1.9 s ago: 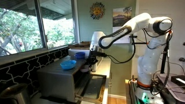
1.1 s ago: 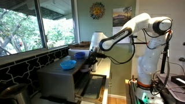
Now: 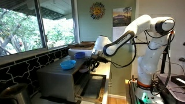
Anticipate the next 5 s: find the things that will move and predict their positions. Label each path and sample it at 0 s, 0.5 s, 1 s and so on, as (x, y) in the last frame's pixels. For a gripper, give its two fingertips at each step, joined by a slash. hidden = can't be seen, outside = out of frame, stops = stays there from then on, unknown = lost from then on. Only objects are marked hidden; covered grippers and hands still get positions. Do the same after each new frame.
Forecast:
gripper: (92, 70)/(87, 69) (94, 71)/(86, 69) (94, 70)/(86, 69) (94, 70)/(86, 69) (93, 69)/(86, 69) (91, 66)/(85, 67) (91, 65)/(85, 65) (90, 64)/(85, 65) (90, 64)/(85, 65) (89, 63)/(85, 65) (91, 64)/(87, 65)

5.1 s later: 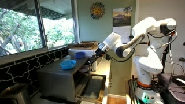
light blue bowl: (68, 65) (68, 65) (68, 65) (68, 65) (68, 65) (68, 65) (69, 65) (69, 64) (70, 64) (75, 69) (81, 73)
gripper: (91, 64)/(88, 65) (88, 58)/(85, 58) (85, 54)/(81, 52) (82, 56)/(75, 55) (79, 60)/(71, 59) (78, 62)/(73, 62) (75, 60)/(74, 60) (75, 59)/(75, 59) (75, 60)/(75, 60) (84, 67)/(84, 68) (91, 73)/(91, 73)

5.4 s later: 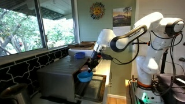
light blue bowl: (85, 77) (83, 76) (81, 76) (79, 75) (77, 76) (76, 76) (75, 76) stops
gripper: (89, 72)/(89, 72) (88, 72)/(87, 72) (86, 72)/(86, 72) (85, 72)/(84, 72) (82, 72)/(82, 72) (81, 73)/(81, 73) (81, 74)/(80, 74) (82, 75)/(80, 75) (86, 77)/(79, 76) stops

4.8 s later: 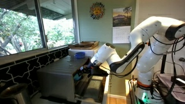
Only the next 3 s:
gripper: (88, 77)/(79, 76) (86, 75)/(78, 74) (85, 73)/(78, 73) (87, 68)/(81, 71) (94, 64)/(90, 68) (96, 58)/(94, 61) (98, 54)/(97, 57)

